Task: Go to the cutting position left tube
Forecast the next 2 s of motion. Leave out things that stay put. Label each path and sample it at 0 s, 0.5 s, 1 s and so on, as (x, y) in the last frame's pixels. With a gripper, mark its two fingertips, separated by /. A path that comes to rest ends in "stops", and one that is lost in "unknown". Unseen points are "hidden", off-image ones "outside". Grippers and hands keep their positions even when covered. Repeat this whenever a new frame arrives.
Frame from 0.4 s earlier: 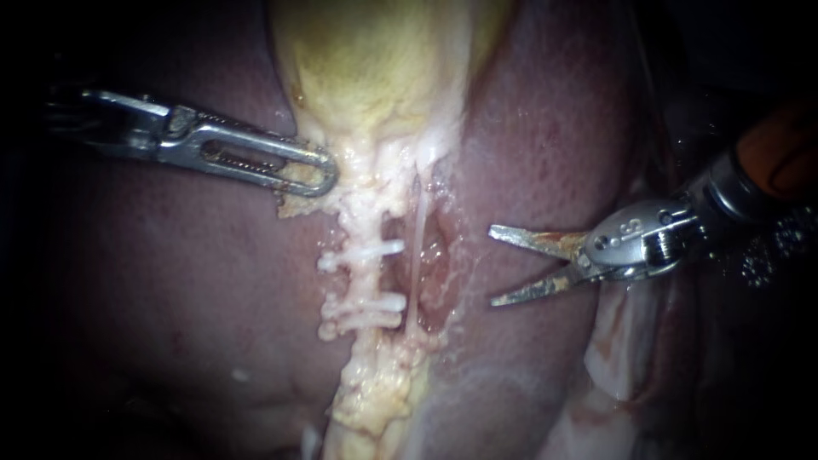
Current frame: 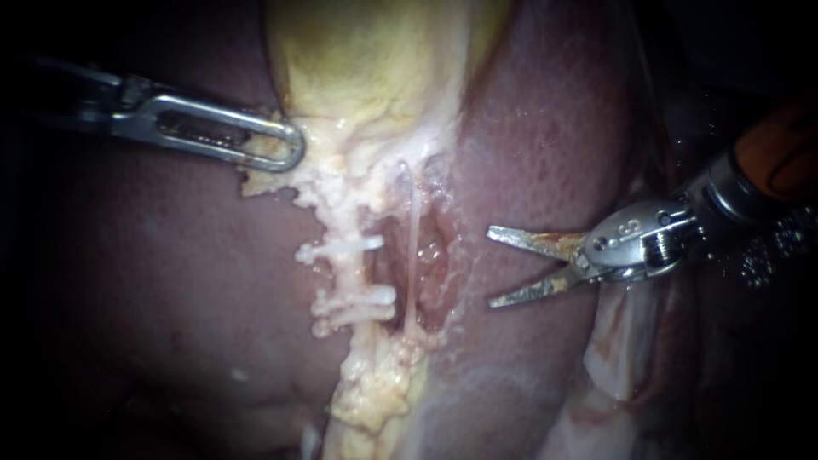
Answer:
pale duct with white clips: (354, 270) (344, 267) stops
right gripper: (488, 231)/(488, 304) (446, 245)/(447, 321) (387, 248)/(385, 316) (370, 252)/(376, 318) (334, 265)/(328, 320)

